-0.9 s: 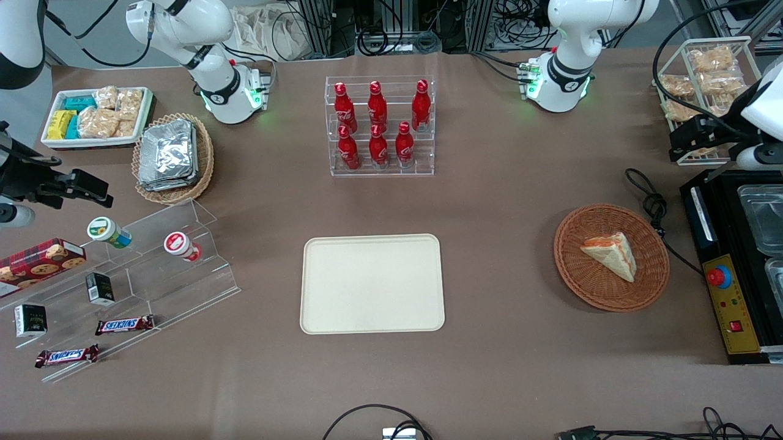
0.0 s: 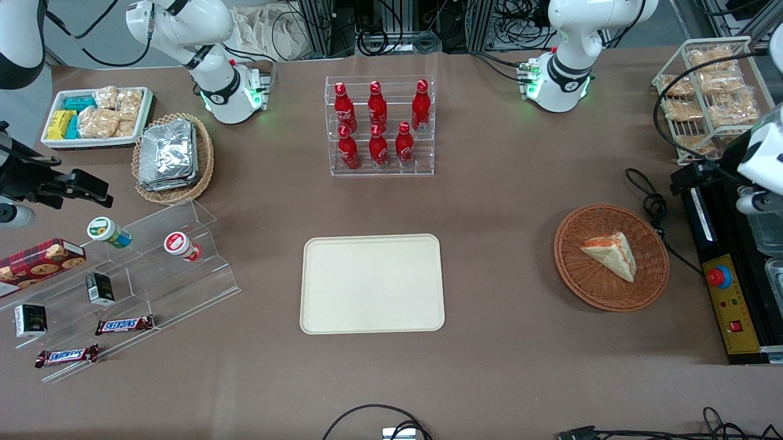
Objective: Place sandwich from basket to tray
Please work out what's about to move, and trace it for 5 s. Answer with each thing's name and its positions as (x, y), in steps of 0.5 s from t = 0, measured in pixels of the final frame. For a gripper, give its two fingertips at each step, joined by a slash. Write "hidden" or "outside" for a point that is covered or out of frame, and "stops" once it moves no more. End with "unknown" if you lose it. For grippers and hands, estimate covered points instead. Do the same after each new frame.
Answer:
triangular sandwich: (613, 254) (613, 254) (613, 254) (613, 254) (613, 254) (613, 254) (613, 254) (613, 255) (612, 256) (609, 254) (563, 256)
gripper: (673, 191)/(721, 185) (644, 210)/(680, 194) (626, 222)/(654, 202) (618, 235)/(641, 213) (612, 247)/(632, 225) (607, 253)/(627, 231) (602, 256)/(620, 236) (604, 252)/(612, 243) (607, 248)/(616, 242) (605, 241)/(614, 239) (580, 240)/(588, 239)

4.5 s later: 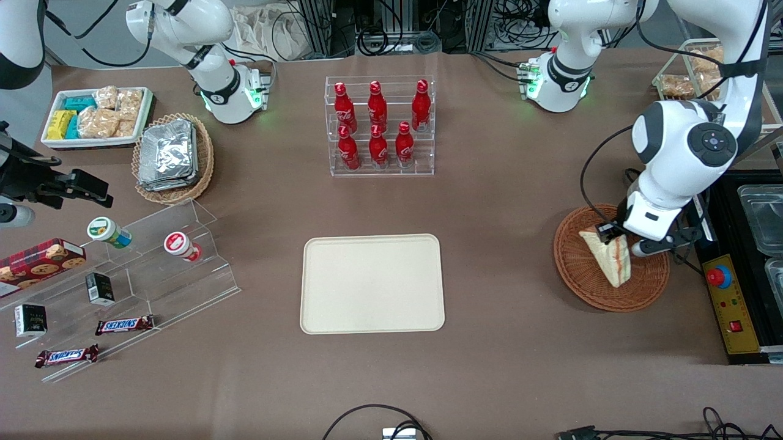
triangular sandwich: (609, 254) (562, 256) (514, 259) (464, 270) (434, 273) (422, 276) (417, 275) stops
gripper: (604, 242)/(613, 239) (578, 240)/(586, 239) (515, 237)/(521, 237) (456, 253)/(463, 252) (431, 254)/(437, 254) (418, 260)/(424, 260) (415, 263)/(421, 263) (411, 261)/(418, 261) (400, 261)/(428, 261) (406, 275)/(440, 268) (475, 288)/(512, 271)

